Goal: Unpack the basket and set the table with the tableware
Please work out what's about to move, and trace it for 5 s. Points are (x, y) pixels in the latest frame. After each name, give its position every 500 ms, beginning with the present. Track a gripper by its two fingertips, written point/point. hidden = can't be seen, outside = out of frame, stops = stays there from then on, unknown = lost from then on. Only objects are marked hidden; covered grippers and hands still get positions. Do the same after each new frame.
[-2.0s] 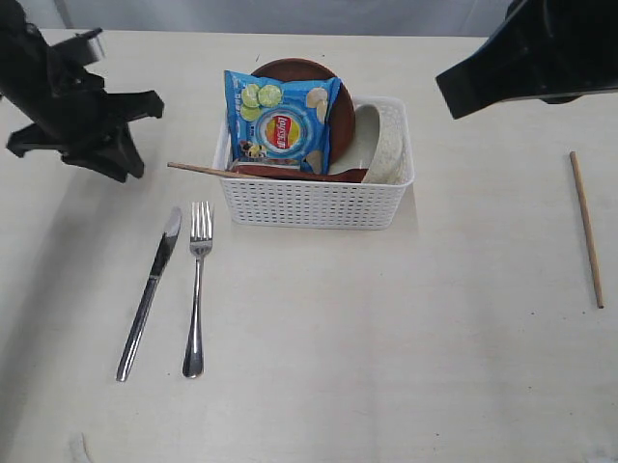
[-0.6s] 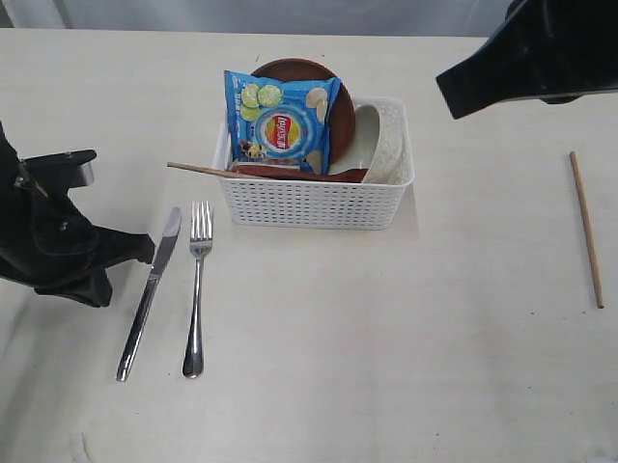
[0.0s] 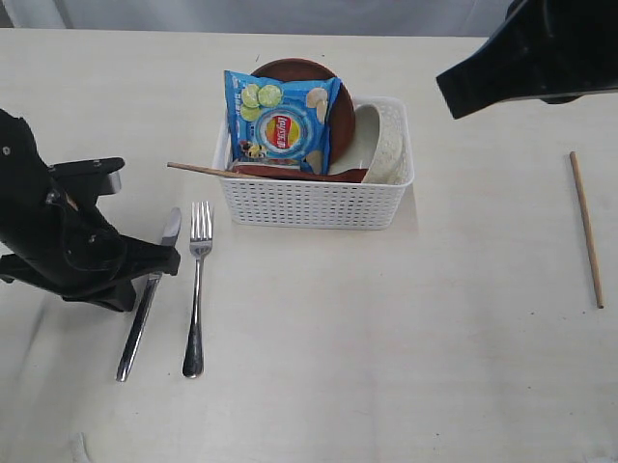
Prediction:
wooden chopstick: (265, 178) (265, 178) (265, 178) (265, 178) (265, 178) (265, 178) (265, 178) (265, 178) (264, 173) (269, 140) (359, 51)
white plastic basket: (314, 164) (314, 164) (314, 164) (314, 164) (314, 164) (314, 164) (314, 164) (314, 164) (321, 170) stops
blue chips bag: (280, 124) (280, 124) (280, 124) (280, 124) (280, 124) (280, 124) (280, 124) (281, 124) (294, 128) (300, 132) (300, 132)
brown wooden plate: (298, 115) (298, 115) (298, 115) (298, 115) (298, 115) (298, 115) (298, 115) (298, 115) (312, 121) (318, 124) (318, 124)
dark wooden spoon: (309, 177) (309, 177) (309, 177) (309, 177) (309, 177) (309, 177) (309, 177) (309, 177) (316, 181) (313, 190) (313, 190)
pale ceramic bowl: (368, 150) (368, 150) (368, 150) (368, 150) (368, 150) (368, 150) (368, 150) (368, 150) (377, 164) (380, 170) (380, 170)
robot's left gripper: (130, 305)/(131, 305) (136, 312)/(136, 312) (148, 305)/(148, 305) (88, 98)/(88, 98) (82, 101)/(83, 100) stops
robot's right gripper: (483, 78)/(483, 78) (483, 78)/(483, 78) (483, 78)/(483, 78) (390, 99)/(390, 99) (263, 133)/(269, 125) (221, 177)/(236, 149) (207, 186)/(220, 156) (206, 188)/(219, 159) (212, 173)/(215, 167) (202, 135)/(205, 129) outside

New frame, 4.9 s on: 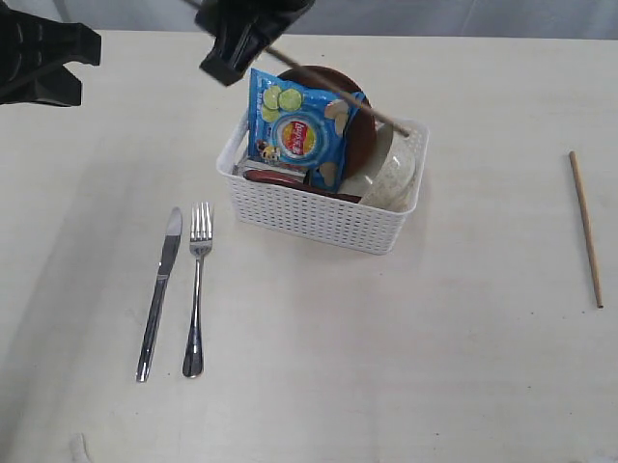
wooden chopstick: (295, 66) (566, 31) (605, 145) (561, 206) (547, 210) stops
blue chips bag: (300, 132) (300, 132) (300, 132) (300, 132) (300, 132) (300, 132) (300, 132) (299, 133) (297, 134) (349, 96) (437, 32)
brown wooden plate: (318, 124) (318, 124) (318, 124) (318, 124) (318, 124) (318, 124) (318, 124) (317, 126) (314, 129) (366, 94) (455, 31)
robot's right gripper: (212, 21)/(216, 13) outside (576, 98)/(583, 99) (546, 158)/(552, 159) (528, 142)/(561, 148) (352, 23)/(382, 18) (347, 49)/(381, 30) (328, 101)/(351, 81) (314, 115)/(334, 95) (316, 115)/(323, 105) outside

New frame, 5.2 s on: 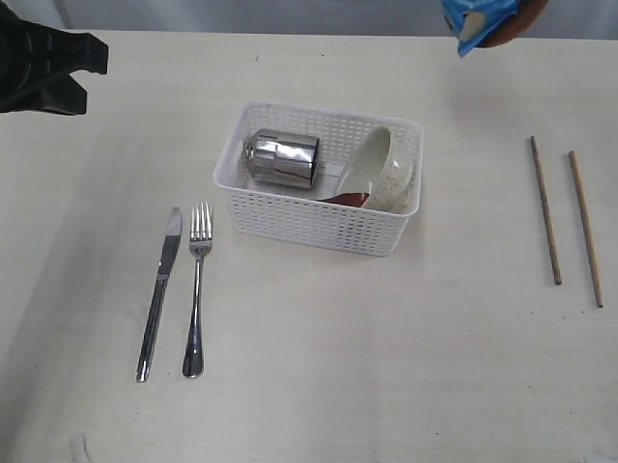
blue chips bag: (478, 2) (462, 65) (460, 82) (458, 97) (464, 95) (461, 99) (457, 102) stops
brown wooden plate: (496, 2) (473, 76) (470, 93) (467, 108) (477, 105) (475, 110) (468, 116) stops
robot's right gripper: outside (488, 74)/(496, 83) (487, 104)/(494, 112) (486, 107)/(499, 122) (498, 98)/(513, 111) (490, 103)/(514, 122) (505, 87)/(531, 103) (473, 10)/(496, 35) (303, 69)/(336, 59) (291, 128)/(323, 97) (305, 160)/(331, 135)

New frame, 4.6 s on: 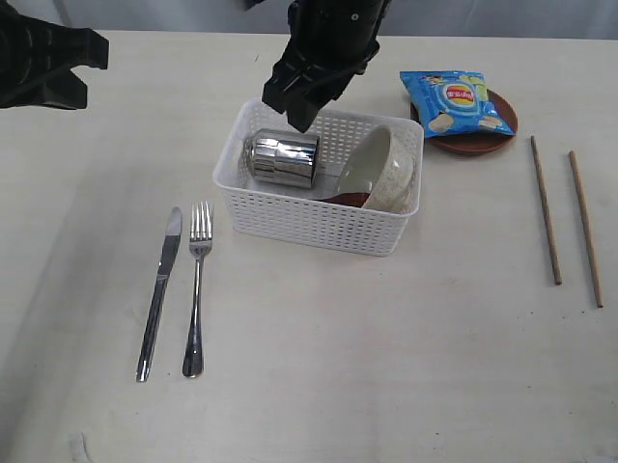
dark wooden spoon: (314, 202) (314, 202) (312, 202) (309, 202) (306, 202) (313, 150) (329, 127) (444, 40) (486, 100) (527, 160) (554, 199)
pale ceramic bowl: (376, 174) (376, 174) (375, 176) (373, 181) (371, 187) stops
robot's right gripper: (293, 129)/(325, 97) (305, 166)/(330, 141) (291, 208)/(314, 181) (295, 226)/(319, 195) (309, 215)/(313, 209) (302, 151)/(304, 148) (314, 128)/(317, 124) (423, 38)/(426, 35) (576, 140)/(581, 140) (573, 190)/(577, 191) (545, 190)/(549, 190)

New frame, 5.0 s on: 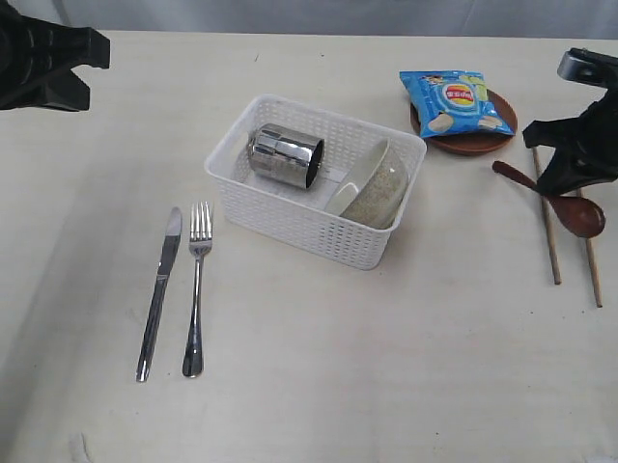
white plastic basket: (316, 182) (316, 182) (316, 182) (316, 182) (322, 168) (330, 150) (332, 145) stops
dark wooden spoon: (554, 200) (550, 223) stops
pale ceramic bowl: (368, 188) (368, 188) (368, 188) (368, 188) (375, 167) (377, 140) (377, 131) (377, 131) (373, 131) (367, 130) (368, 127)
steel cup: (287, 156) (287, 156) (287, 156) (287, 156) (284, 152) (284, 139) (285, 134) stops
robot's right gripper: (545, 191)/(548, 191) (519, 194)/(543, 200) (423, 85)/(444, 94) (307, 206)/(319, 201) (362, 248)/(362, 248) (348, 203)/(348, 203) (292, 115)/(300, 113) (294, 101)/(330, 107) (293, 118)/(326, 125) (289, 115)/(322, 124) (277, 102)/(310, 109)

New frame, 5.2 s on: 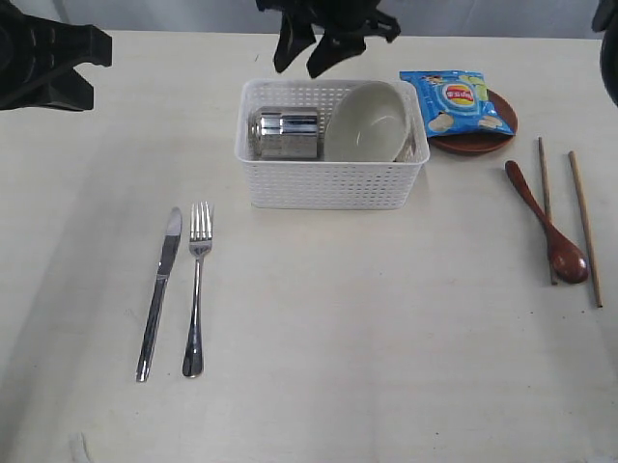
pale ceramic bowl: (368, 126) (367, 128) (367, 128) (376, 103) (384, 78) (380, 108) (356, 223) (327, 325) (309, 299) (303, 288) (305, 287)
robot's left gripper: (92, 101)/(93, 101) (93, 101)/(94, 101) (93, 101)/(94, 101) (93, 101)/(94, 101) (95, 101)/(95, 101) (96, 101)/(96, 101) (113, 108)/(114, 108) stops
robot's right gripper: (273, 64)/(308, 70) (349, 23)/(388, 19) (398, 100)/(436, 90) (387, 126)/(419, 115) (402, 117)/(405, 115) (408, 6)/(410, 5) (419, 138)/(421, 137) (366, 297)/(368, 297) (356, 261)/(357, 261) (344, 225)/(375, 232) (317, 56)/(352, 72)

